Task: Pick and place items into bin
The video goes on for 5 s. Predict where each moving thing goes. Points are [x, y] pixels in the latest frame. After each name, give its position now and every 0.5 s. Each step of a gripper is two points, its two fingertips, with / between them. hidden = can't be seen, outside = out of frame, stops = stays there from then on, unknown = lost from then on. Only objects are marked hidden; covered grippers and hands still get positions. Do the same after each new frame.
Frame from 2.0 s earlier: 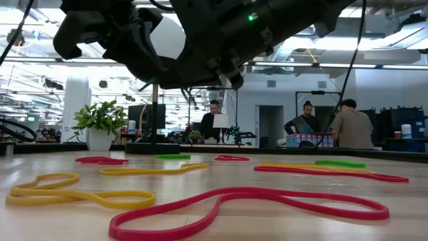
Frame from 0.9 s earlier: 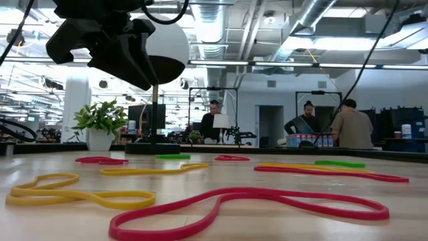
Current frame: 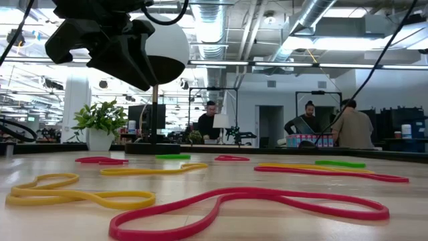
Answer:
teal rubber band: hidden hidden hidden hidden hidden hidden hidden hidden [21, 125] [44, 115] [45, 118]
robot's left gripper: [155, 85]/[149, 89] [146, 92]/[137, 97] [12, 103]/outside outside outside outside outside outside [45, 106]/[45, 106] [97, 72]/[97, 72] [102, 69]/[102, 69]
robot's right gripper: outside outside outside outside [245, 30]/[248, 31] [242, 49]/[245, 50] [230, 55]/[234, 57] [194, 78]/[198, 81] [90, 49]/[106, 64] [60, 61]/[88, 82] [78, 81]/[82, 83]

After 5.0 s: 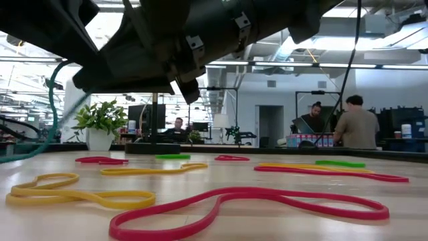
teal rubber band: [45, 118] [61, 127] [104, 111] hidden hidden hidden hidden hidden hidden hidden hidden
yellow rubber band: [74, 193] [74, 193] [75, 193] [76, 193] [76, 193] [76, 193] [76, 193] [76, 193] [76, 193] [76, 193] [85, 193]
robot's left gripper: [102, 69]/[102, 69] [97, 75]/[91, 75] [77, 97]/[68, 98] [78, 97]/[69, 97] [78, 97]/[69, 97] [90, 91]/[82, 93] [112, 96]/[106, 99] [115, 97]/[109, 99] [79, 106]/[61, 102] [28, 205]/outside [37, 224]/[34, 225]
robot's right gripper: [78, 81]/[82, 83] [83, 84]/[83, 84] outside outside outside outside outside outside outside outside [269, 88]/[273, 90]

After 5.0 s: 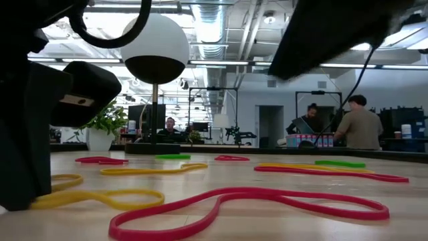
yellow rubber band: [85, 193] [116, 164] [111, 113] [140, 75] [144, 70] [196, 94] [263, 123] hidden hidden hidden hidden
robot's left gripper: [37, 224]/[34, 225] [99, 148]/[99, 148] [133, 63]/[133, 63] [151, 20]/[151, 20] [156, 15]/[156, 15] [142, 47]/[138, 46] [135, 62]/[128, 61] [138, 65]/[132, 65] [143, 67]/[137, 66] stops
robot's right gripper: [269, 88]/[273, 90] [151, 8]/[159, 20] [158, 33]/[166, 41] [156, 32]/[164, 41] [158, 42]/[159, 43] [162, 47]/[162, 48] [345, 132]/[345, 132] outside outside outside outside

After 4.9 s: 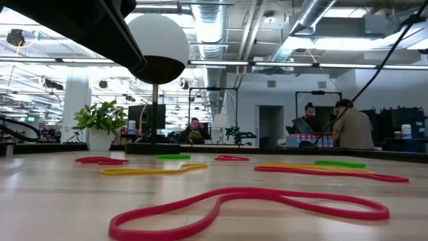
yellow rubber band: [154, 169] [154, 169] [154, 169] [154, 170] [148, 170] [136, 160] [171, 129] [181, 125] [185, 128] [189, 130] [194, 133]
robot's left gripper: [142, 68]/[136, 67] [141, 80]/[137, 78] [128, 152]/[127, 154] [129, 174]/[128, 176] [118, 180]/[118, 181] [117, 144]/[117, 144] [171, 80]/[171, 80] [187, 73]/[187, 73] [197, 23]/[197, 23] [172, 57]/[172, 57] [162, 71]/[161, 70]
robot's right gripper: outside outside [332, 67]/[338, 68] [345, 63]/[349, 64] [281, 64]/[288, 67] [208, 72]/[215, 76] [186, 58]/[202, 69] [184, 60]/[200, 72] [193, 69]/[204, 76] [199, 72]/[199, 73] [198, 73]/[198, 73]

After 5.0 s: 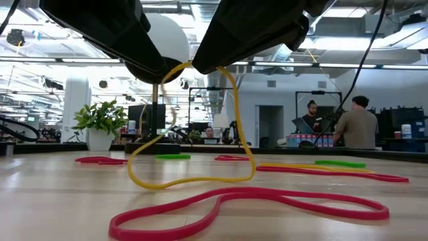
yellow rubber band: [194, 133] [268, 123] [313, 117] hidden hidden hidden hidden hidden hidden hidden hidden
robot's left gripper: [162, 71]/[161, 70] [154, 86]/[151, 83] [146, 94]/[143, 93] [146, 94]/[143, 92] [146, 94]/[143, 93] [149, 95]/[146, 94] stops
robot's right gripper: [198, 73]/[198, 73] [227, 90]/[227, 90] outside outside outside outside outside outside outside outside outside

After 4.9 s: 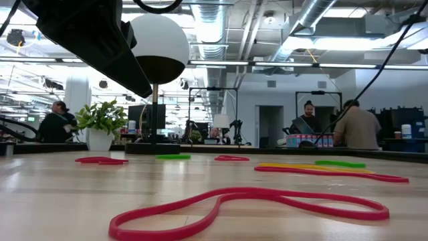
robot's left gripper: [149, 95]/[147, 93] [150, 94]/[149, 92] [146, 98]/[144, 97] [140, 103]/[138, 103] stops
robot's right gripper: outside [370, 53]/[372, 52] [335, 82]/[334, 80] [302, 17]/[303, 18] [295, 99]/[296, 100] [305, 156]/[306, 155] [295, 161]/[297, 160] [292, 163]/[294, 162] [291, 163]/[293, 162] [283, 174]/[284, 173] [277, 170]/[282, 167]

